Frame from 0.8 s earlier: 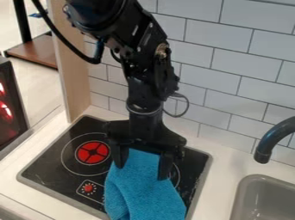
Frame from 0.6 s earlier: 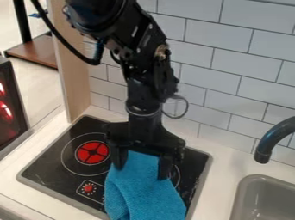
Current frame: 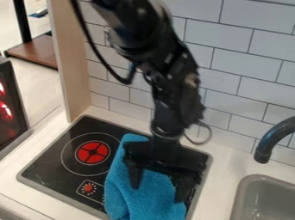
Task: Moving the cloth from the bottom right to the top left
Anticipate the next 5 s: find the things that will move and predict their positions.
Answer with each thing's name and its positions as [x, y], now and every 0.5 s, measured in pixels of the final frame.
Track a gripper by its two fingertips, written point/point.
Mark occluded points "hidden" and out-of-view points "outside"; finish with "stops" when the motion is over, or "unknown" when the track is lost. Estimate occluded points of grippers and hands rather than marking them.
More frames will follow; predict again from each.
blue cloth: [141, 186] [141, 186] [144, 186] [147, 187] [142, 183] [134, 178] [124, 173] [109, 169] [99, 169] stops
black robot gripper: [135, 188]/[178, 202] [155, 203]/[196, 217] [167, 211]/[195, 218] [177, 216]/[190, 218] [157, 194]/[167, 196] [129, 164]/[138, 166] [94, 145]/[103, 146] [53, 144]/[63, 144] [45, 159]/[54, 159] [41, 160]/[54, 161] [30, 154]/[60, 155]

